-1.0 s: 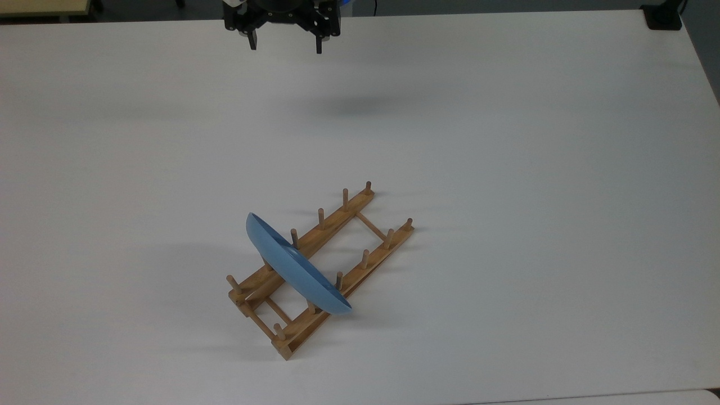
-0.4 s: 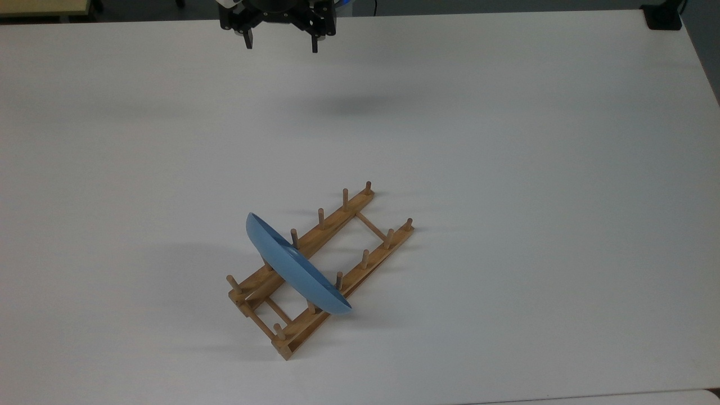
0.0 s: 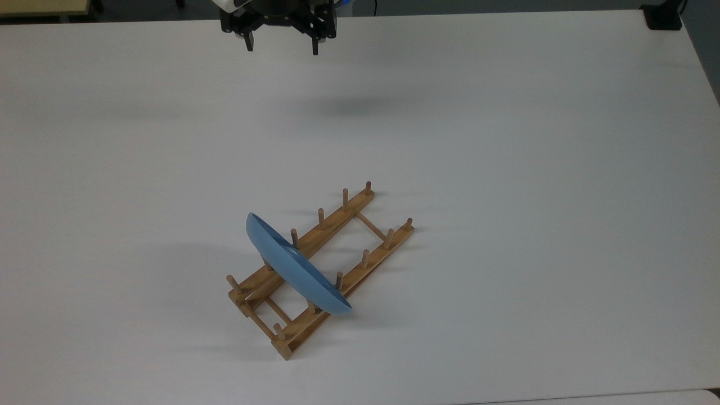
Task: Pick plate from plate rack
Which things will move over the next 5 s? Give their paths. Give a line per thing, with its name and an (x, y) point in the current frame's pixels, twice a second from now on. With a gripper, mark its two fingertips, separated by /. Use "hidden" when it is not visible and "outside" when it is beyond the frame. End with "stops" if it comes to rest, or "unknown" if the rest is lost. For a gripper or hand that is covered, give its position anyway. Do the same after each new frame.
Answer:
gripper: (254, 47)/(313, 50) (252, 46)/(312, 49) (252, 45)/(312, 48) (251, 45)/(311, 48) (246, 64)/(308, 69) (244, 112)/(307, 122) (219, 141)/(288, 150) (211, 187)/(271, 194) (236, 215)/(270, 217) (236, 222)/(268, 224) (243, 234)/(255, 235)

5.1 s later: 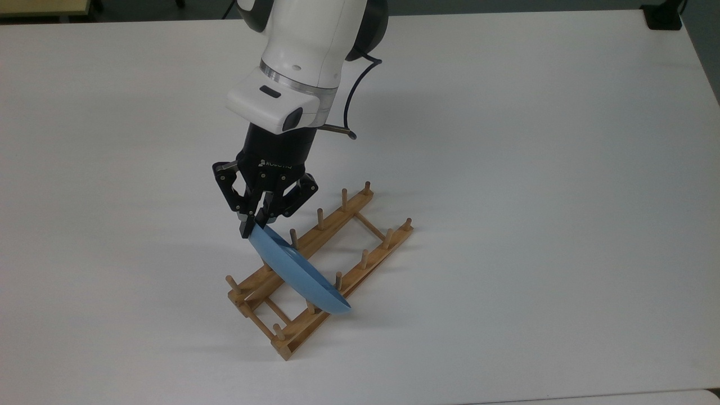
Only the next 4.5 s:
blue plate: (297, 264) (296, 267) (272, 266) (249, 248) (256, 164) (260, 131) (264, 137) stops
gripper: (244, 235)/(254, 236) (243, 235)/(248, 235) (211, 218)/(217, 220) (194, 200)/(198, 201) (196, 132)/(200, 132) (210, 118)/(214, 118) (215, 138)/(218, 138) (199, 143)/(227, 137) (207, 100)/(263, 96) (241, 70)/(300, 75)

